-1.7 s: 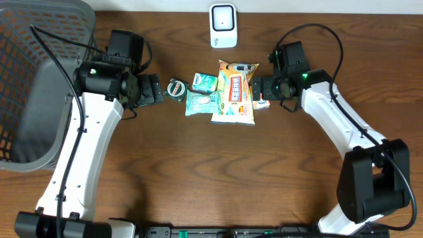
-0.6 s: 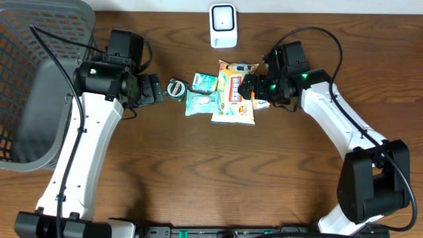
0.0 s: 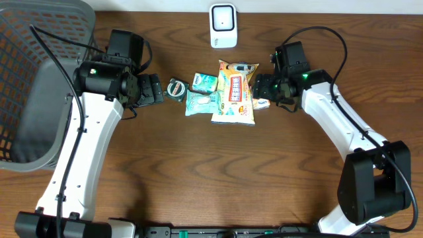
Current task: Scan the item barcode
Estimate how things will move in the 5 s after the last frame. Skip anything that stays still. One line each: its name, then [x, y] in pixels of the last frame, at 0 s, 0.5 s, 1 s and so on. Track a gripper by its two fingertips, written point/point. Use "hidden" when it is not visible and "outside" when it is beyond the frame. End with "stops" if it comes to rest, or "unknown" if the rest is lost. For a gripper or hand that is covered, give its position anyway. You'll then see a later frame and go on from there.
small orange tissue pack: [259, 97] [259, 97] [259, 97] [263, 99] [270, 103] [274, 105] [275, 106] [275, 107] [280, 109] [286, 112] [282, 111]
right gripper: [254, 78]/[252, 96] [262, 78]/[260, 97] [262, 80]/[260, 99] [264, 84]/[262, 102] [269, 91]/[266, 106] [275, 88]/[271, 103] [273, 81]/[270, 99] [264, 86]/[262, 104] [265, 92]/[263, 110] [271, 93]/[268, 111] [267, 94]/[265, 110]

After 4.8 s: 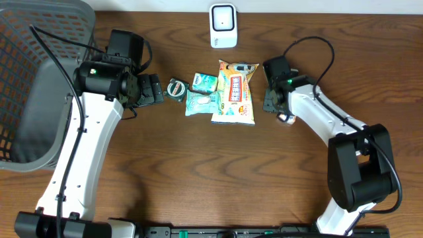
small orange tissue pack: [286, 112] [277, 110] [269, 107] [265, 107] [279, 112] [280, 117] hidden hidden hidden [277, 112] [266, 114]
right gripper: [267, 92]/[264, 110] [267, 97]/[265, 109] [267, 102]/[266, 109] [269, 107]/[269, 110] [281, 112]/[281, 115] [297, 111]/[297, 114] [292, 110]/[292, 116] [272, 111]/[272, 123] [258, 110]/[257, 126] [266, 98]/[264, 116] [263, 114]/[263, 118]

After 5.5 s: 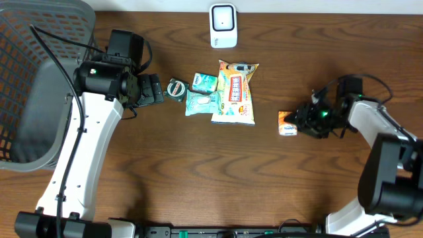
small orange tissue pack: [288, 124] [286, 124] [286, 124] [286, 124] hidden hidden [251, 103] [276, 116] [274, 134] stops
right gripper: [286, 118]/[287, 121] [291, 97]/[288, 105] [277, 102]/[275, 120] [274, 110]/[272, 128] [269, 115]/[268, 129] [259, 113]/[258, 122] [249, 111]/[248, 114] [274, 118]/[273, 126] [281, 108]/[278, 124] [279, 118]/[277, 124] [273, 131]/[272, 134]

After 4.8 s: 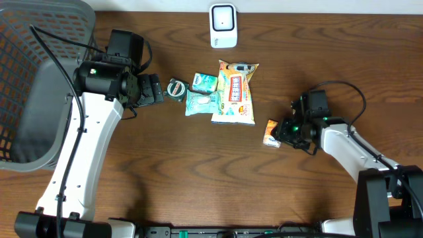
small orange tissue pack: [272, 134] [272, 131] [268, 100] [259, 81] [257, 85] [257, 85] [250, 87] [239, 90] [251, 72] [249, 33] hidden
right gripper: [273, 131]/[272, 135] [273, 131]/[272, 134] [268, 101]/[268, 103] [259, 82]/[259, 84] [258, 85]/[258, 87] [258, 86]/[258, 88] [251, 88]/[251, 90] [239, 91]/[239, 93] [251, 77]/[251, 82] [248, 38]/[249, 43] [227, 23]/[228, 28]

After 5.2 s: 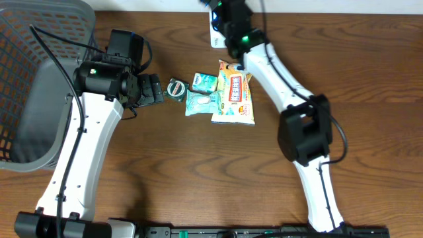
small orange tissue pack: hidden hidden hidden [374, 77] [381, 80] stops
right gripper: [217, 20]/[219, 25] [213, 28]/[214, 32] [305, 20]/[306, 26] [375, 43]/[372, 57] [330, 41]/[326, 51] [256, 53]/[250, 67] [240, 74]/[234, 89] [239, 81]/[234, 96] [251, 65]/[249, 82] [260, 58]/[260, 79] [240, 64]/[238, 79]

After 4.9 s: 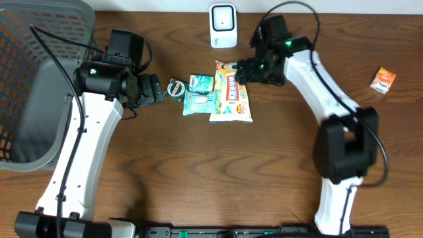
yellow snack bag: [232, 92] [237, 82] [241, 72] [270, 84] [307, 105] [321, 112] stops
right gripper: [239, 65]/[237, 81] [243, 62]/[242, 73] [248, 59]/[247, 66] [261, 66]/[262, 77] [263, 77]/[266, 92] [254, 80]/[254, 97] [272, 66]/[267, 85] [299, 75]/[319, 95] [296, 94]/[318, 114] [307, 99]/[331, 122] [328, 113]/[352, 136]

